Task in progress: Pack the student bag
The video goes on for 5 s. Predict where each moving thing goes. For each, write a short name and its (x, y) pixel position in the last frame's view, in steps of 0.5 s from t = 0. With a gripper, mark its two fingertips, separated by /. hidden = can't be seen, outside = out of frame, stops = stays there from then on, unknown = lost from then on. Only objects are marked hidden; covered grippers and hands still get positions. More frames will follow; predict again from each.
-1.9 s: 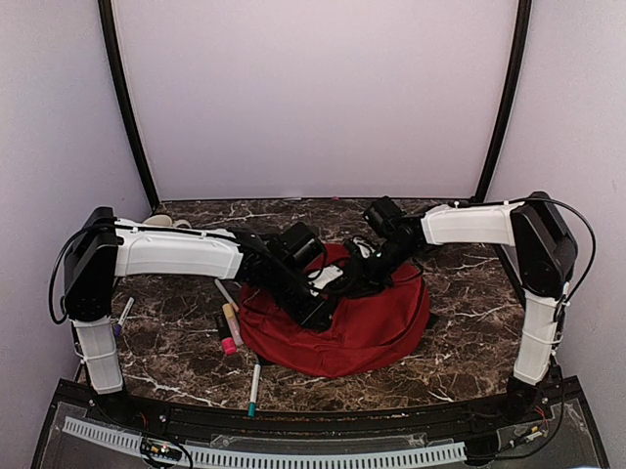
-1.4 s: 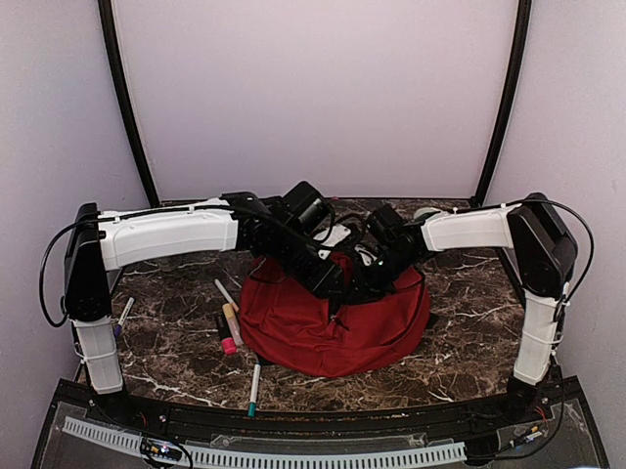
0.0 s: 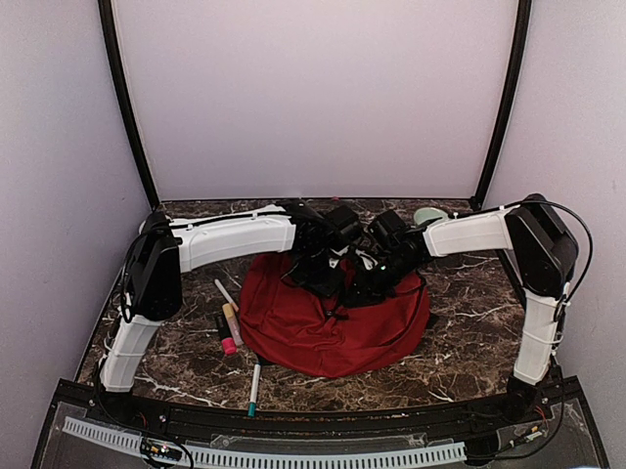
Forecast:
white marker with purple cap: hidden hidden hidden hidden (123, 317) (123, 317) (123, 317) (123, 317) (123, 317) (127, 315) (137, 313)
robot's left gripper: (319, 292)/(320, 293) (305, 293)/(306, 294) (299, 290)/(305, 292) (301, 271)/(316, 275) (244, 252)/(263, 254) (197, 310)/(216, 310) (207, 326)/(226, 322) (138, 301)/(163, 288) (112, 311)/(135, 292) (122, 317)/(136, 306) (136, 314)/(140, 311)
robot's right gripper: (345, 306)/(350, 307) (344, 306)/(349, 307) (343, 303)/(349, 304) (332, 279)/(341, 281) (356, 268)/(365, 270) (366, 273)/(377, 275) (370, 275)/(380, 276) (376, 281)/(387, 283) (378, 282)/(390, 283) stops

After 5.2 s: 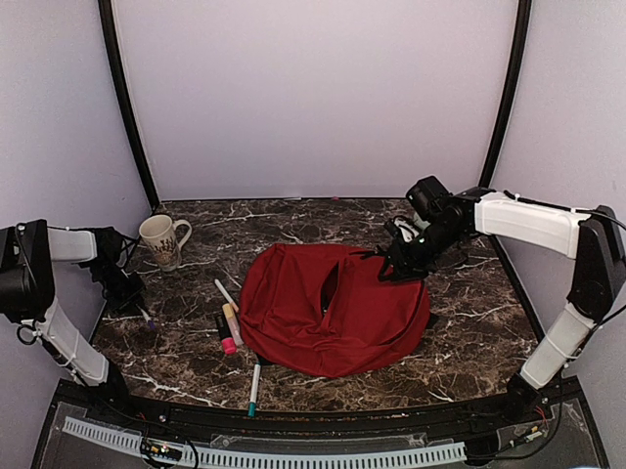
white marker with purple cap: (143, 312) (176, 306) (226, 270) (280, 227) (328, 201) (337, 206) (338, 205) (344, 216) (353, 254) (349, 288) (341, 289)
robot's left gripper: (144, 312)/(146, 310) (171, 302)/(173, 299) (214, 269)/(216, 266) (273, 222)/(275, 218) (322, 198)/(324, 194) (333, 206)/(335, 202) (335, 204)/(337, 200) (326, 214)/(340, 198) (285, 239)/(304, 236) (249, 245)/(278, 247) (233, 249)/(264, 253)
robot's right gripper: (380, 278)/(392, 280) (379, 264)/(393, 266) (378, 236)/(392, 237) (363, 218)/(374, 223) (353, 216)/(364, 222) (341, 214)/(355, 219) (342, 214)/(345, 215) (346, 220)/(349, 221) (363, 271)/(367, 272) (352, 296)/(356, 297) (345, 296)/(349, 296)

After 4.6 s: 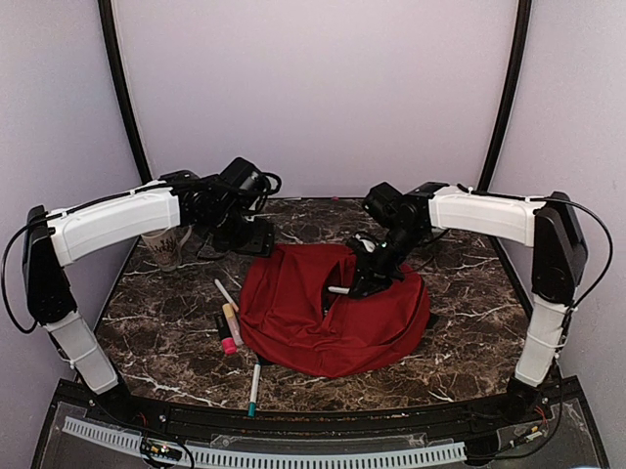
white marker with purple cap: (347, 291) (339, 288) (331, 285) (324, 288) stops
robot's left gripper: (241, 246)/(273, 249) (233, 248)/(264, 253) (236, 253)/(265, 258) (255, 266)/(280, 270) (272, 277)/(297, 281) (265, 276)/(292, 278) (213, 284)/(245, 287) (187, 258)/(231, 259) (198, 277)/(230, 264) (208, 288)/(228, 272) (212, 300)/(225, 289)
robot's right gripper: (351, 297)/(355, 298) (344, 295)/(347, 296) (332, 291)/(335, 291) (322, 290)/(325, 290) (318, 292)/(322, 294) (317, 281)/(326, 285) (337, 269)/(348, 270) (379, 243)/(404, 245) (414, 234)/(448, 243) (437, 247)/(470, 259) (457, 251)/(488, 268)

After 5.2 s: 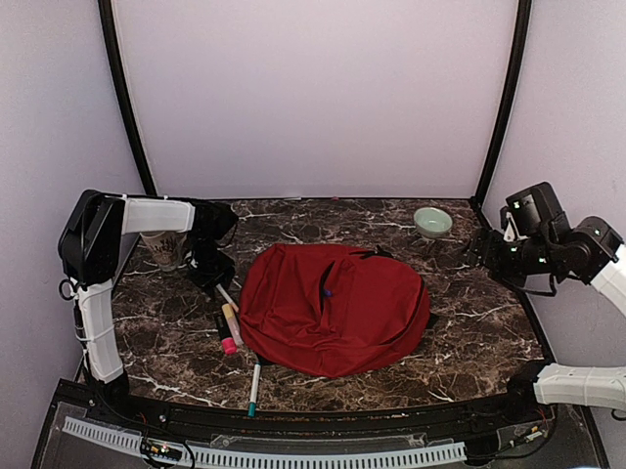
white marker with pale pink cap: (226, 295) (227, 296) (226, 296) (221, 283) (214, 280) (240, 271) (270, 262) (290, 259) (309, 257) stops
robot's left gripper: (213, 299)/(226, 289) (219, 293)/(222, 291) (218, 292)/(221, 290) (211, 279)/(214, 276) (204, 277)/(207, 273) (222, 274)/(225, 270) (261, 259)/(263, 254) (287, 257)/(288, 252) (301, 259)/(302, 254) (306, 260)/(307, 255) (305, 263)/(307, 258)
robot's right gripper: (460, 254)/(490, 273) (451, 259)/(482, 277) (438, 256)/(468, 272) (423, 251)/(453, 265) (396, 241)/(425, 251) (385, 237)/(411, 240) (363, 236)/(384, 226) (337, 247)/(353, 234) (320, 263)/(334, 245) (318, 265)/(323, 257) (319, 263)/(322, 259)

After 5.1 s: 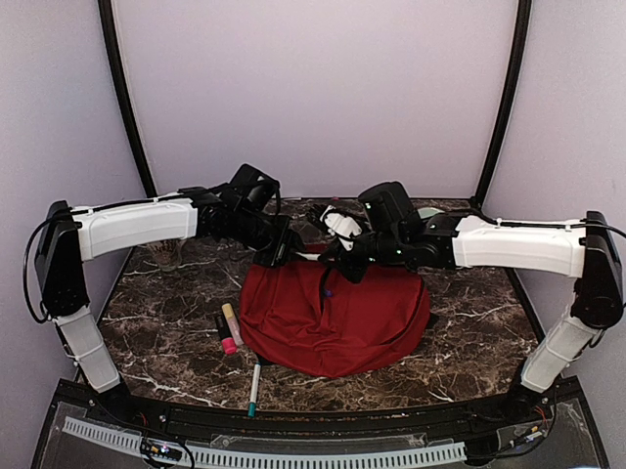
white marker with pale pink cap: (314, 257) (323, 236) (369, 215) (398, 253) (397, 264) (377, 271) (358, 278) (351, 277) (344, 276) (338, 273) (335, 273)
robot's left gripper: (306, 260)/(308, 254) (300, 260)/(316, 221) (283, 221)/(302, 197) (311, 273)/(337, 279) (310, 279)/(332, 287) (321, 279)/(335, 287) (317, 276)/(324, 292) (320, 265)/(329, 281) (301, 263)/(322, 280) (289, 263)/(314, 279) (290, 257)/(316, 271)
robot's right gripper: (319, 260)/(322, 257) (328, 241)/(331, 237) (376, 216)/(380, 214) (407, 253)/(411, 252) (405, 265)/(409, 264) (382, 281)/(385, 280) (369, 281)/(371, 279) (368, 280)/(371, 278) (350, 275)/(353, 274) (343, 278)/(345, 276) (334, 274)/(336, 273)

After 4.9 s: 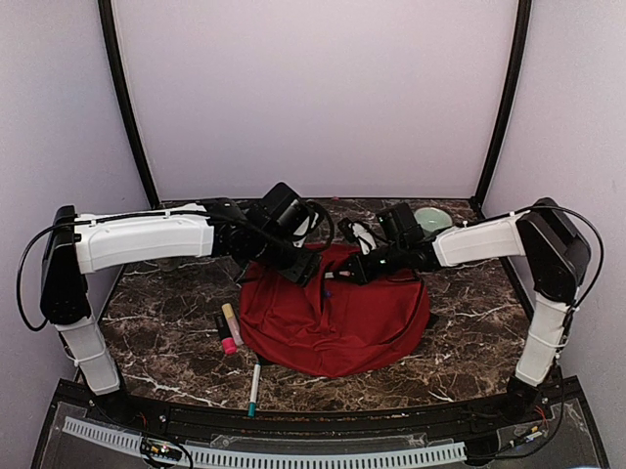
white marker with pale pink cap: (335, 275) (329, 260) (323, 267) (318, 280) hidden hidden hidden hidden hidden hidden hidden
black highlighter with pink cap: (225, 334) (225, 334) (225, 334) (225, 334) (225, 334) (225, 334) (225, 334) (223, 336) (223, 336) (220, 321) (244, 284)
robot's left gripper: (290, 257)/(316, 271) (288, 260)/(314, 273) (289, 261)/(314, 274) (287, 259)/(313, 273) (254, 274)/(285, 286) (209, 306)/(244, 307) (205, 320)/(230, 317) (213, 335)/(232, 333) (221, 334)/(231, 333) (214, 310)/(225, 310) (235, 274)/(245, 275)
robot's right gripper: (335, 275)/(337, 274) (327, 256)/(329, 255) (324, 266)/(326, 265) (317, 268)/(327, 265) (351, 265)/(365, 260) (380, 241)/(409, 234) (389, 219)/(421, 223) (386, 224)/(419, 229) (391, 223)/(425, 229) (393, 223)/(427, 228) (387, 237)/(420, 243)

